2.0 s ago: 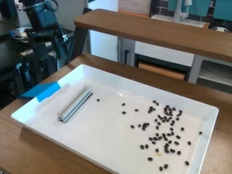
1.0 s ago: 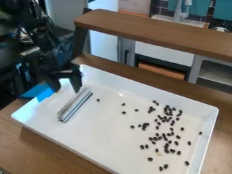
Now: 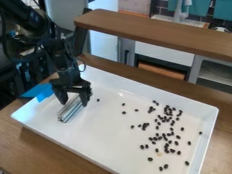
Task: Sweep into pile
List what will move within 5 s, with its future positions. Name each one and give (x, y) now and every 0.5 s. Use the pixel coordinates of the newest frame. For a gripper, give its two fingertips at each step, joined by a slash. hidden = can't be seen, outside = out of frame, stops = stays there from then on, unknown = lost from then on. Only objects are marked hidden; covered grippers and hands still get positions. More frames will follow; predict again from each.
silver metal bar: (75, 104) (79, 108) (92, 113) (107, 116) (124, 122) (138, 124) (148, 122) (165, 123) (182, 127) (179, 126) (155, 128)
dark beans: (163, 129) (163, 129) (163, 129) (163, 129) (163, 129) (164, 130) (166, 130) (172, 132) (183, 133) stops
robot gripper: (64, 104)/(85, 106) (73, 108)/(85, 111) (87, 113)/(99, 115) (101, 116)/(113, 118) (117, 122)/(131, 124) (132, 124)/(145, 126) (141, 123)/(154, 125) (158, 125)/(172, 125) (175, 129)/(190, 129) (172, 129)/(188, 129) (148, 133)/(163, 131)

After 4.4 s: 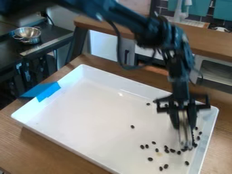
silver metal bar: (184, 125) (160, 128) (136, 130) (131, 136) (139, 143) (147, 148) (157, 144) (166, 140) (175, 135) (184, 129) (186, 121)
dark beans: (183, 133) (183, 133) (183, 133) (183, 131) (183, 127) (183, 123) (183, 120) (183, 118) (184, 115) stops
white tray: (120, 123) (120, 123) (120, 123) (120, 122) (121, 120) (121, 118) (121, 116) (121, 114) (121, 112) stops
robot gripper: (177, 129)/(192, 128) (153, 132)/(168, 131) (129, 136)/(144, 133) (124, 141)/(138, 137) (131, 147)/(145, 142) (139, 151)/(153, 146) (149, 146)/(163, 142) (159, 142)/(172, 138) (168, 137)/(182, 133) (177, 132)/(191, 128) (179, 126)/(193, 122)

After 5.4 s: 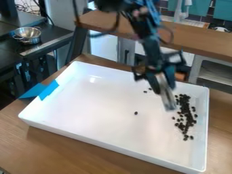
silver metal bar: (164, 88) (131, 87) (116, 94) (116, 101) (127, 103) (140, 103) (160, 105) (162, 103) (183, 113) (185, 118) (161, 97)
dark beans: (184, 113) (184, 113) (184, 113) (184, 113) (184, 113) (184, 113) (185, 113) (185, 112) (191, 114) (193, 120) (193, 120)
robot gripper: (158, 93)/(173, 89) (125, 91)/(138, 88) (110, 97)/(123, 97) (110, 104)/(123, 104) (121, 105)/(133, 105) (134, 106)/(146, 106) (154, 107)/(166, 106) (156, 106)/(168, 105) (177, 114)/(192, 114) (177, 119)/(192, 119) (155, 99)/(169, 99)

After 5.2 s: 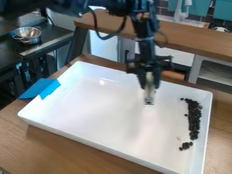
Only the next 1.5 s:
silver metal bar: (149, 86) (129, 91) (130, 101) (137, 102)
robot gripper: (143, 89)/(157, 88) (123, 92)/(136, 93) (124, 103)/(136, 104) (131, 104)/(143, 105)

